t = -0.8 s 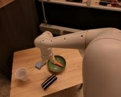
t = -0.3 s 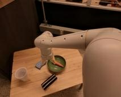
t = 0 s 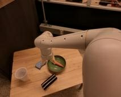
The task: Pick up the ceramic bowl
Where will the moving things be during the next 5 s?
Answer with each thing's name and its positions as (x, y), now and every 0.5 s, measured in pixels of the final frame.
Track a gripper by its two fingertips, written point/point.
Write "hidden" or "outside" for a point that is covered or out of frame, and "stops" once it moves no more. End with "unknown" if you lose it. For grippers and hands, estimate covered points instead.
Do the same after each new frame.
green ceramic bowl: (57, 64) (57, 64) (57, 64) (57, 64) (57, 64) (57, 64) (57, 64) (57, 64) (55, 64) (54, 64) (54, 64)
orange carrot: (57, 63) (57, 63) (57, 63) (57, 63) (57, 63) (57, 63) (57, 63) (57, 63) (56, 64) stops
robot's right gripper: (43, 64)/(54, 62) (43, 64)/(54, 62) (43, 64)/(54, 62) (46, 63)/(58, 62) (58, 59)/(69, 59) (62, 57)/(71, 59) (59, 59)/(68, 61) (58, 61)/(67, 62) (60, 62)/(65, 63) (60, 63)/(65, 64) (61, 64)/(63, 64)

